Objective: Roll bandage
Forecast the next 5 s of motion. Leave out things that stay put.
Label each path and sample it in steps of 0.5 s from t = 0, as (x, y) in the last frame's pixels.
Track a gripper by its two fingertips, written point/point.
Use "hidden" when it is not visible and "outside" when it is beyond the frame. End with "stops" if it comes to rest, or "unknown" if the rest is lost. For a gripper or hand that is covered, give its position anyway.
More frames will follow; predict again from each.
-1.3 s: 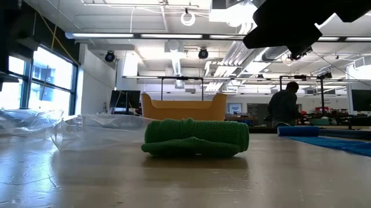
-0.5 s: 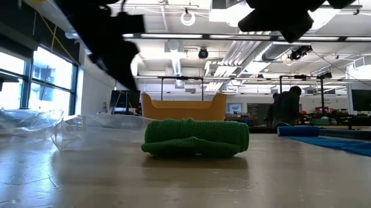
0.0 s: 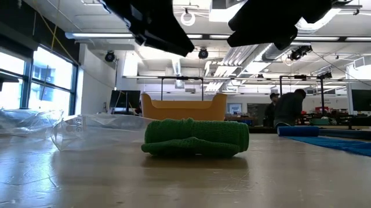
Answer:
rolled green cloth: (196, 138) (196, 138) (196, 138) (196, 138) (197, 136) (209, 125) (222, 117) (257, 108) (264, 101) (259, 94) (242, 72)
clear zipper bag: (109, 132) (109, 132) (109, 132) (109, 132) (110, 132) (116, 132) (138, 132) (141, 132) (139, 132) (140, 130) (157, 118)
robot's left gripper: (187, 52)/(193, 49) (82, 78)/(77, 73) (59, 106)/(53, 103) (133, 99)/(136, 97) (121, 88)/(121, 84) (114, 107)/(118, 105) (137, 130)/(138, 131) (167, 92)/(165, 92) (141, 109)/(131, 116) (138, 130)/(134, 137) (148, 115)/(148, 115)
robot's right gripper: (228, 29)/(227, 43) (216, 46)/(220, 56) (235, 56)/(235, 72) (240, 71)/(230, 80) (216, 143)/(206, 138) (244, 116)/(244, 116) (232, 129)/(233, 129) (274, 122)/(273, 122) (277, 112)/(276, 112) (272, 107)/(271, 107) (257, 86)/(257, 87)

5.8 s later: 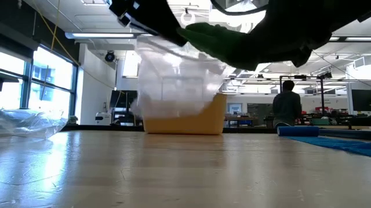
rolled green cloth: (220, 44) (222, 55) (217, 14) (221, 21) (213, 37) (209, 34) (205, 30) (200, 50) (194, 79) (179, 81) (165, 83)
clear zipper bag: (179, 79) (191, 52) (201, 75) (194, 58) (181, 33) (177, 33) (174, 33) (180, 42) (189, 55) (178, 58) (167, 61)
robot's left gripper: (187, 37)/(187, 37) (193, 23)/(193, 23) (192, 30)/(192, 30) (193, 22)/(193, 22) (204, 23)/(204, 23) outside outside (190, 28)/(190, 28) outside outside outside
robot's right gripper: (230, 66)/(231, 67) (235, 70)/(235, 71) (224, 29)/(224, 32) (229, 59)/(230, 61) (213, 34)/(215, 37) (208, 40)/(210, 43) (195, 18)/(201, 29) (204, 16)/(213, 42) outside outside/(272, 4) outside

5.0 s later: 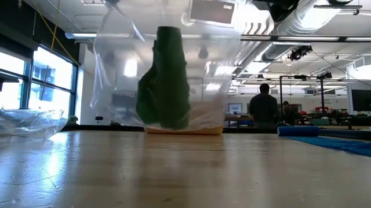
rolled green cloth: (165, 83) (185, 81) (179, 84) (185, 95) (194, 99) (195, 102) (198, 103) (184, 112) (181, 113) (180, 113) (185, 113)
clear zipper bag: (167, 61) (194, 59) (187, 61) (199, 66) (202, 67) (201, 69) (204, 70) (197, 74) (199, 73) (200, 74) (202, 75)
robot's left gripper: outside (178, 8)/outside outside (224, 17)/(225, 10) (219, 18)/(219, 17) (218, 18)/(218, 18) (217, 20)/(217, 20) (213, 24)/(213, 24) (213, 22)/(213, 22) (216, 17)/(216, 17) (219, 24)/(219, 24)

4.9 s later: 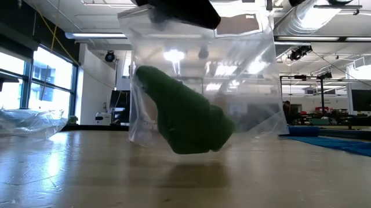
rolled green cloth: (185, 113) (184, 113) (183, 114) (186, 114) (203, 112) (180, 123) (182, 122) (193, 119) (198, 113) (195, 112) (193, 111)
clear zipper bag: (202, 75) (201, 76) (201, 76) (204, 75) (217, 75) (197, 84) (198, 83) (205, 77) (208, 70) (210, 67) (213, 65)
robot's left gripper: (218, 22)/(218, 22) (218, 24)/(218, 24) (219, 24)/(219, 24) (219, 24)/(219, 24) (219, 26)/(219, 26) (211, 35)/(211, 35) (212, 34)/(212, 34) outside outside outside outside
robot's right gripper: outside outside outside outside/(242, 2) outside outside (246, 5)/(244, 10) outside outside outside outside

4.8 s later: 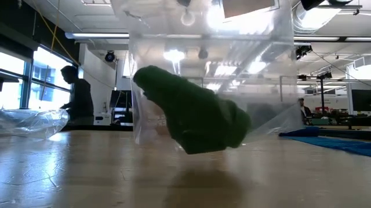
rolled green cloth: (193, 111) (194, 112) (190, 122) (186, 133) (192, 134) (211, 130) (215, 129) (158, 132) (161, 125) (197, 116) (197, 127)
clear zipper bag: (212, 65) (214, 65) (205, 80) (196, 96) (203, 92) (215, 84) (218, 83) (165, 92) (162, 82) (200, 72) (199, 101)
robot's left gripper: outside outside outside (228, 28)/(228, 28) (232, 5)/(232, 4) outside outside (208, 15)/(208, 14) outside outside (176, 18)/(175, 16)

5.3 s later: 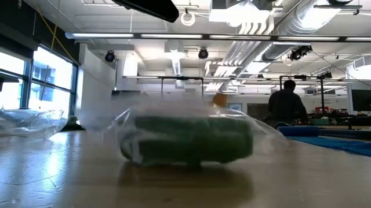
rolled green cloth: (187, 140) (187, 133) (184, 133) (167, 131) (164, 132) (180, 130) (192, 134) (215, 128) (238, 114) (242, 104) (243, 107)
clear zipper bag: (183, 130) (183, 126) (177, 126) (171, 119) (172, 105) (188, 93) (204, 99) (230, 88) (250, 69) (251, 59) (250, 60)
robot's left gripper: (178, 16)/(178, 16) (163, 96)/(164, 95) (151, 141)/(154, 139) (155, 145)/(155, 145) (189, 32)/(189, 32) (189, 20)/(189, 20) (214, 16)/(215, 6) outside outside outside outside
robot's right gripper: outside (202, 23)/(203, 30) (225, 22)/(222, 30) (246, 38)/(242, 46) (245, 26)/(245, 35) (223, 14)/(222, 23) (229, 24)/(229, 25) outside outside outside outside

